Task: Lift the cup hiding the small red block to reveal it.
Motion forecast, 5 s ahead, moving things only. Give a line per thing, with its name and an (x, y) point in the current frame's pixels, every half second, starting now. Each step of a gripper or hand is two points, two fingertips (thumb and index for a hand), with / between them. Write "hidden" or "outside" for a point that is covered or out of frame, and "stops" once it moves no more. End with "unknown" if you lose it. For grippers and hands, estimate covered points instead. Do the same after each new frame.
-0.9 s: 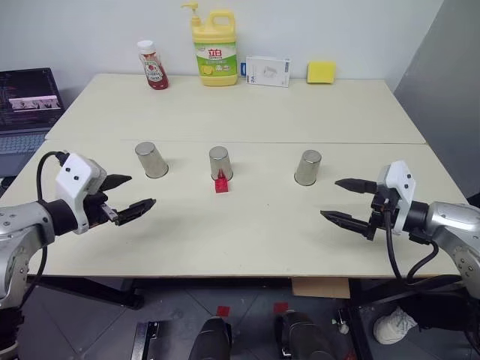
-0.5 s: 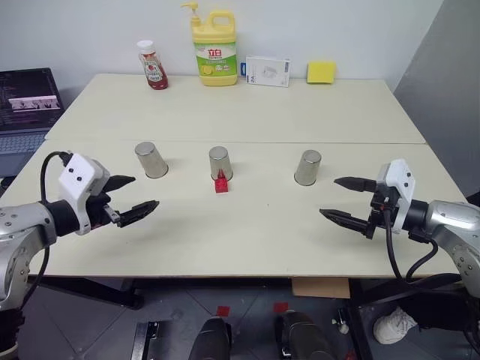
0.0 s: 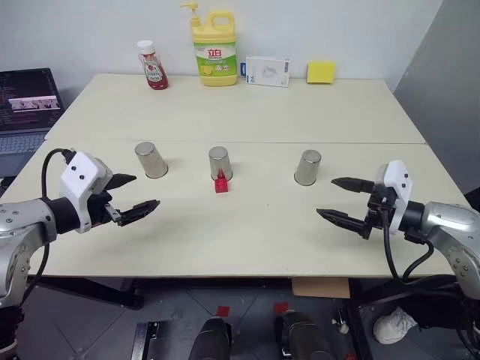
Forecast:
steel cup: (221, 164) (221, 164) (221, 164) (222, 170) (173, 165) (149, 161) (149, 161) (151, 160) (148, 154) (118, 136) (110, 157)
steel cup: (151, 160) (151, 160) (151, 160) (151, 160) (198, 163) (223, 163) stops
small red block: (221, 185) (221, 185) (221, 185) hidden hidden hidden hidden hidden hidden (155, 167) (157, 166)
left gripper: (137, 177)/(161, 201) (135, 178)/(159, 202) (137, 181)/(161, 204) (138, 183)/(161, 207) (140, 180)/(163, 205) (140, 172)/(164, 193) (134, 160)/(161, 174) (139, 152)/(168, 160) (138, 147)/(161, 150) (107, 129)/(133, 131) (92, 146)/(125, 147)
right gripper: (331, 181)/(316, 209) (332, 178)/(316, 207) (331, 178)/(316, 207) (330, 178)/(315, 207) (329, 178)/(314, 207) (320, 177)/(306, 208) (297, 175)/(286, 210) (283, 172)/(274, 210) (281, 171)/(272, 209) stops
hand on the left: outside outside (229, 167)/(215, 148) (231, 176)/(211, 157) (184, 172)/(168, 150) (173, 158)/(146, 134) outside outside outside outside outside
hand on the right: outside outside outside (143, 126)/(131, 111) (203, 149)/(189, 153) (216, 180)/(201, 171) outside outside outside outside outside

